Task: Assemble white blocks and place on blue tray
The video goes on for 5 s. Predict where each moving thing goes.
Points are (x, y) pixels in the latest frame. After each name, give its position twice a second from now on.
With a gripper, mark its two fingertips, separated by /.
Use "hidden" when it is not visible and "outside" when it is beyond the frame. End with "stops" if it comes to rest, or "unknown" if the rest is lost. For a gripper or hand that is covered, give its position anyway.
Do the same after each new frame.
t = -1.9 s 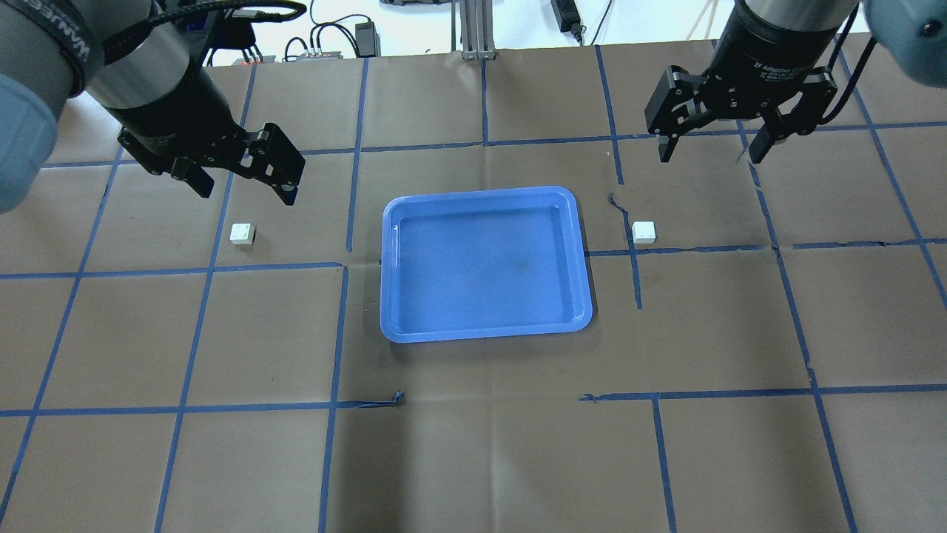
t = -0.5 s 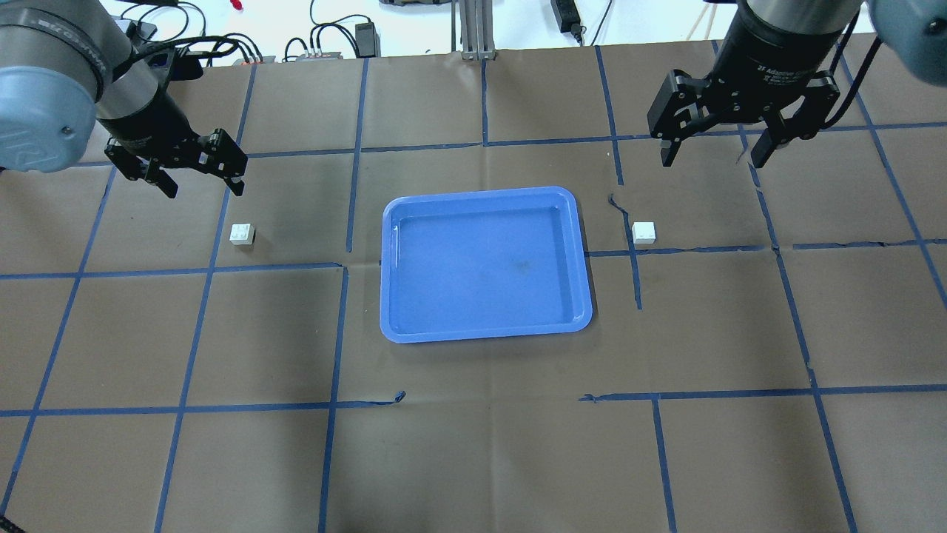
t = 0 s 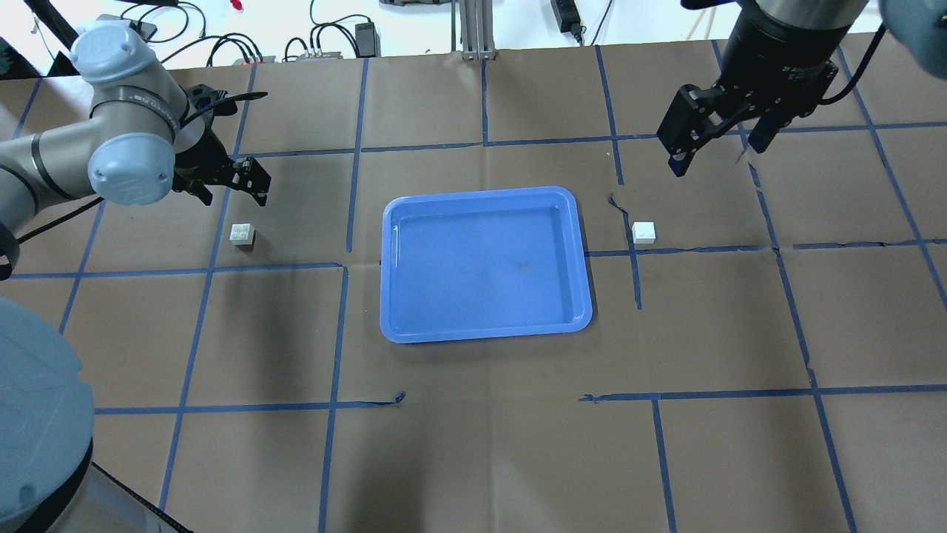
robot's left gripper: (208, 198)/(259, 198) (223, 215)/(270, 215) (220, 229)/(266, 229) (207, 243)/(252, 241) (213, 244)/(248, 242) (223, 242)/(241, 241) (223, 240)/(241, 239) (239, 231)/(258, 231) (330, 222)/(349, 228) (418, 249)/(432, 262) (454, 253)/(461, 271)
robot's right gripper: (679, 169)/(752, 148) (722, 178)/(765, 127) (733, 159)/(729, 99) (721, 163)/(703, 109) (682, 207)/(673, 157) (665, 240)/(659, 193) (661, 249)/(654, 204) (656, 255)/(650, 212) (651, 253)/(646, 221) (649, 245)/(645, 226) (653, 228)/(650, 211)

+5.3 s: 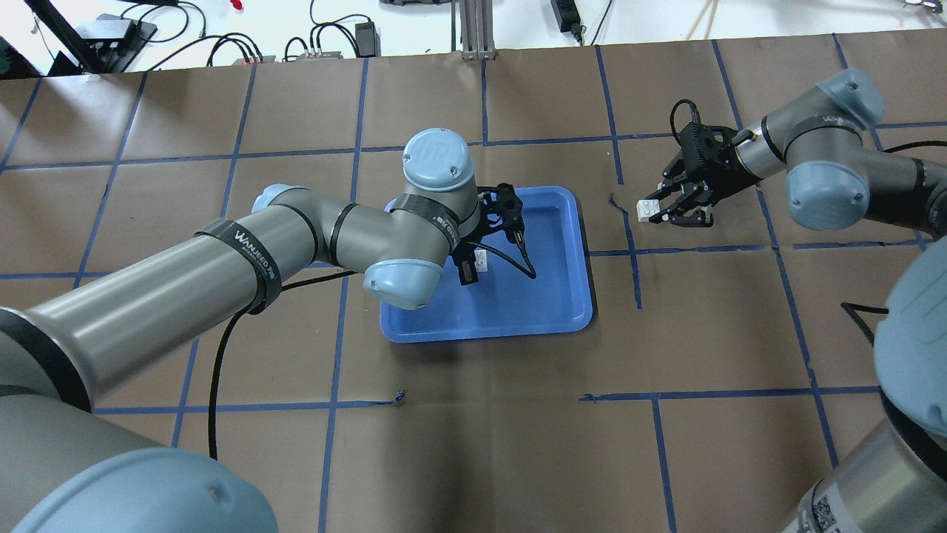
white block: (648, 210) (644, 204) (635, 197) (613, 190) (567, 193) (539, 223) (521, 250) (506, 260) (498, 265) stops
robot's left gripper: (462, 253)/(467, 271) (465, 252)/(471, 279) (438, 224)/(451, 274) (373, 222)/(405, 273) (305, 209)/(356, 251) (239, 193)/(311, 212) (229, 192)/(305, 204) stops
robot's right gripper: (652, 219)/(650, 202) (646, 211)/(644, 194) (645, 210)/(643, 193) (617, 199)/(615, 182) (564, 203)/(561, 185) (538, 241)/(536, 223) (520, 263)/(519, 245) (507, 272)/(506, 254) stops

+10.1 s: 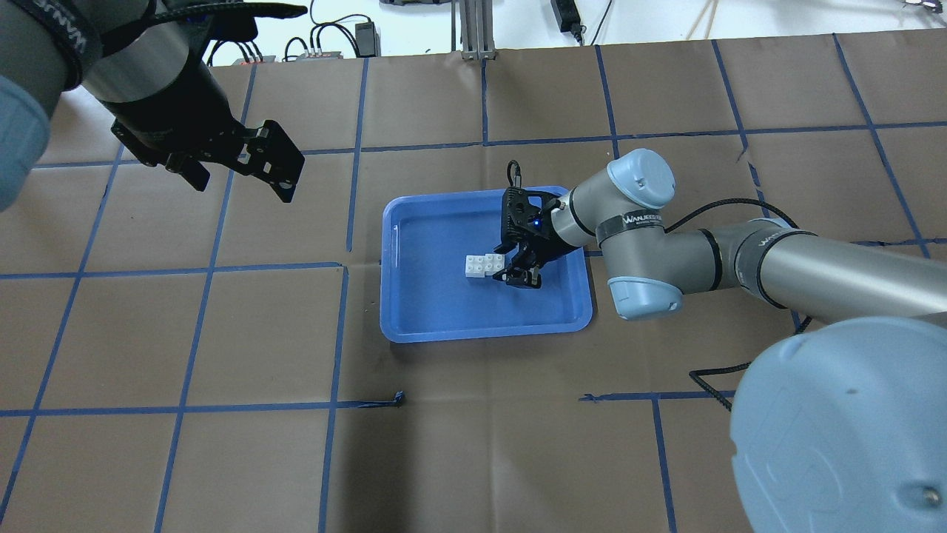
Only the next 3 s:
robot's right gripper: (497, 275)/(498, 254) (500, 279)/(504, 233) (515, 256)/(528, 212) (562, 222)/(605, 190) (624, 210)/(695, 200) (648, 192)/(731, 192) (650, 188)/(734, 188)

